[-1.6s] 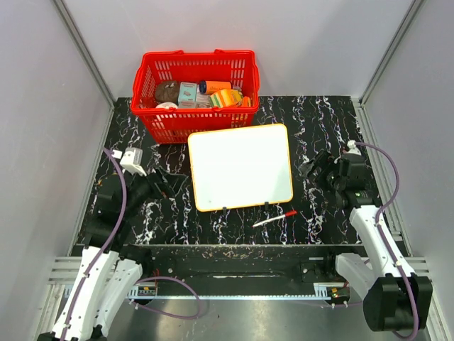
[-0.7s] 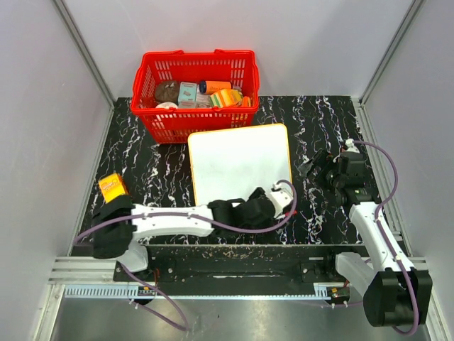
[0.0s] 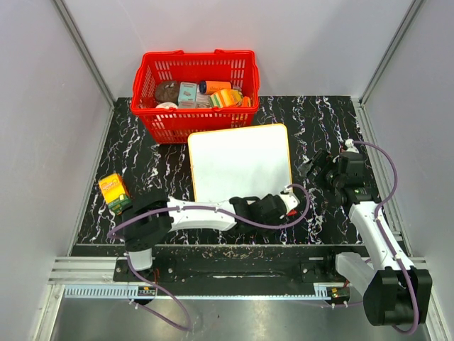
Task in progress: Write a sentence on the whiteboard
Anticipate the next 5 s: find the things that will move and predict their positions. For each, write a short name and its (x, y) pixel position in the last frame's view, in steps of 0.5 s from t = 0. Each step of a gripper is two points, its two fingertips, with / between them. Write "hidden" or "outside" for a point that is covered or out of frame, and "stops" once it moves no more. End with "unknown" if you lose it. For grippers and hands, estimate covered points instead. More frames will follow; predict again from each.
white marker with red cap: (275, 219) (275, 218) (276, 217) (278, 214) (265, 207) (253, 200) (252, 199) (253, 200) stops
robot's left gripper: (264, 216)/(272, 227) (261, 221)/(266, 228) (263, 228)/(263, 228) (259, 225)/(259, 225) (240, 214)/(240, 214) (238, 212)/(238, 212) (238, 213)/(238, 213) (239, 212)/(239, 212) (242, 211)/(242, 211) (240, 206)/(247, 216) (250, 214)/(250, 214)
robot's right gripper: (299, 168)/(318, 179) (299, 169)/(318, 180) (299, 169)/(317, 180) (294, 170)/(311, 180) (288, 166)/(302, 173) (266, 184)/(272, 184) (262, 186)/(268, 186) (259, 192)/(263, 192) (257, 196)/(258, 196) stops

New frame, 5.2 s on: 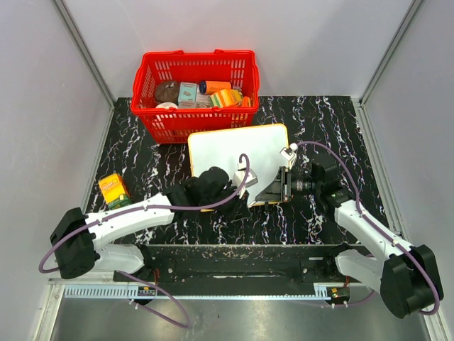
white marker with red cap: (256, 201) (256, 201) (261, 194) (269, 181) (269, 170) (260, 165) (254, 162) stops
robot's left gripper: (250, 213)/(251, 214) (249, 210)/(253, 216) (231, 193)/(244, 207) (194, 176)/(211, 180) (182, 174)/(197, 171) (184, 167)/(198, 165) (181, 168)/(196, 165) (182, 170)/(198, 168) (190, 167)/(203, 167) (200, 161)/(208, 163) (206, 164)/(207, 164)
robot's right gripper: (256, 198)/(257, 198) (256, 199)/(256, 199) (260, 194)/(261, 194) (271, 177)/(273, 176) (271, 168)/(273, 168) (253, 165)/(256, 164) (249, 160)/(252, 160) (248, 162)/(251, 161) (248, 162)/(251, 161) (250, 162)/(253, 162) (252, 161)/(255, 160)

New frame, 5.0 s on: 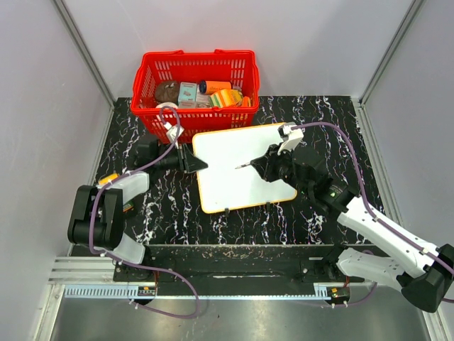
white marker with red cap: (255, 163) (254, 163) (241, 155) (233, 147) (227, 142) (227, 145) (228, 143) (230, 142) stops
robot's left gripper: (206, 164)/(207, 165) (205, 172)/(206, 172) stops
robot's right gripper: (252, 161)/(255, 160) (250, 161)/(253, 160) (234, 155)/(237, 153) (227, 148)/(230, 147) (219, 143)/(222, 141) (218, 145)/(221, 144) (222, 143)/(225, 142) stops

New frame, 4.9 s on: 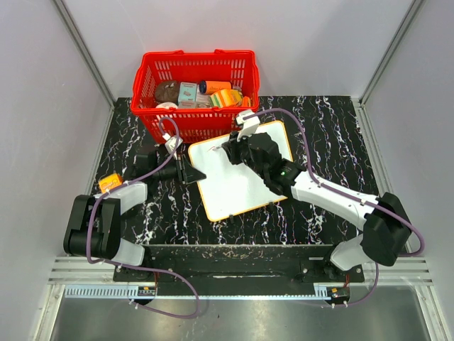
robot's right gripper: (223, 144)/(227, 143) (222, 143)/(225, 142) (223, 145)/(226, 144) (226, 152)/(229, 151) (229, 151)/(232, 150) (230, 148)/(233, 146) stops

